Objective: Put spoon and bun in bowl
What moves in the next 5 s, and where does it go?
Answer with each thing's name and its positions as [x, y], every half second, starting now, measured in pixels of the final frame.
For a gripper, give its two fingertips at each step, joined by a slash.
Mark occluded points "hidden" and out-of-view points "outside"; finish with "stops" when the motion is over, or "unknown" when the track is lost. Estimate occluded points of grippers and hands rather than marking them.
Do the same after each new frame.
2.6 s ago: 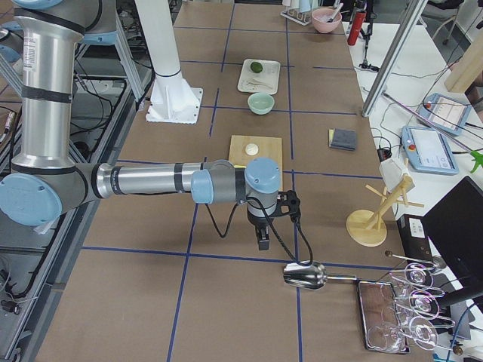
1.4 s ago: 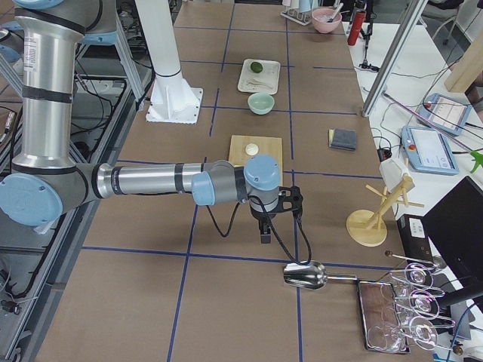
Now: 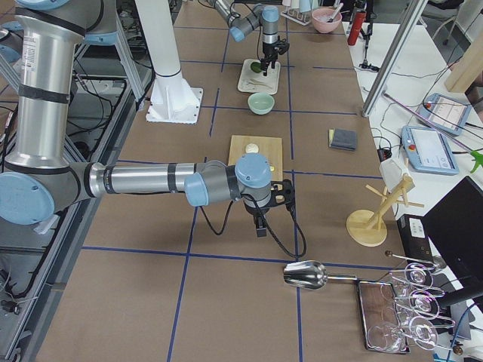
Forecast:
white spoon: [260, 82] [260, 82] [260, 82] [260, 82] [262, 85] [266, 91] [269, 97] [267, 102] [266, 106] hidden hidden
left gripper: [261, 237]/[261, 234] [260, 239]/[259, 236] [259, 240]/[258, 237] [259, 240]/[258, 237] [259, 240]/[258, 237] [258, 240]/[258, 237] [258, 239]/[258, 236] [259, 233]/[259, 230] [259, 218]/[258, 215] [256, 190]/[255, 186] [254, 162]/[251, 158]
right gripper: [265, 76]/[272, 69] [262, 82]/[269, 76] [261, 85]/[266, 80] [262, 84]/[265, 80] [264, 86]/[266, 84] [269, 93]/[270, 90] [272, 96]/[273, 92] [272, 88]/[275, 82] [272, 78]/[278, 70] [274, 62]/[282, 55] [276, 46]/[285, 39]

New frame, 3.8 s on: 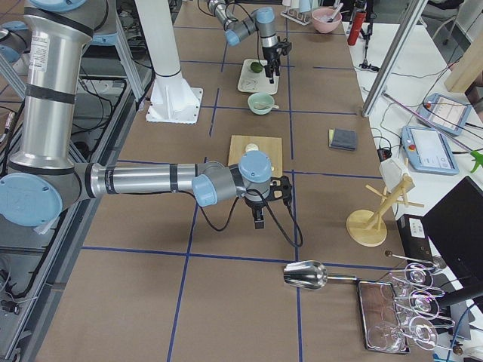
round white bun: [251, 149] [251, 149] [251, 149] [251, 149] [252, 147] [253, 140] [255, 133] [260, 117] [265, 101] [262, 103] [258, 105]
left gripper: [260, 228]/[260, 225] [257, 200]/[256, 197] [255, 172]/[252, 168] [252, 152]/[249, 148] [249, 153]/[247, 148] [251, 144]/[249, 139] [253, 135]/[251, 131] [258, 118]/[256, 114] [263, 101]/[260, 97] [261, 101]/[258, 97] [260, 100]/[256, 97]
right gripper: [272, 84]/[277, 76] [274, 68]/[281, 60] [276, 52]/[284, 45] [277, 40]/[287, 33] stops

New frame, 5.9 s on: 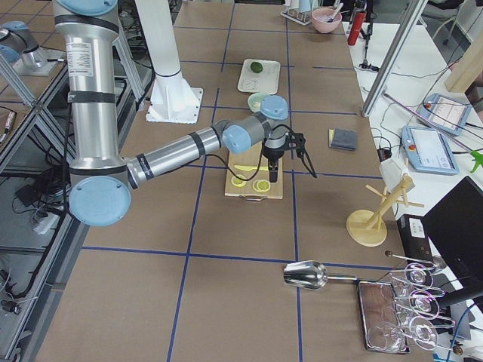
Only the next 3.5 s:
left gripper: [273, 183]/[273, 179] [270, 200]/[270, 197] [267, 218]/[267, 215] [264, 236]/[264, 233] [265, 238]/[264, 235] [265, 239]/[265, 236] [266, 241]/[265, 238] [264, 247]/[263, 244]

